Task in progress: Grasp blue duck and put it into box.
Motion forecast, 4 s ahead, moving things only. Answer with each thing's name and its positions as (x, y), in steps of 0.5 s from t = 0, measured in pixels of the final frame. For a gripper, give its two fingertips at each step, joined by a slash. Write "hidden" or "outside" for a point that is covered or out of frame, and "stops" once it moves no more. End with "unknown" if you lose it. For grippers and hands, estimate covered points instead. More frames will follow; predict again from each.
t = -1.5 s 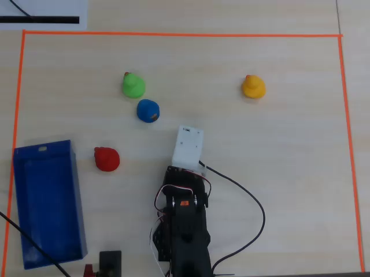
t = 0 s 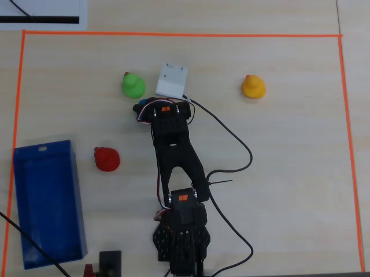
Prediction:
blue rubber duck: (148, 111) (148, 111) hidden hidden hidden (52, 173) stops
black robot gripper: (135, 109)/(165, 115) (134, 110)/(158, 115) (138, 109)/(156, 116) (40, 173)/(60, 171) (37, 166)/(58, 164) (103, 131)/(123, 132) (165, 151)/(179, 155) (174, 167)/(183, 170) (178, 172)/(185, 174)

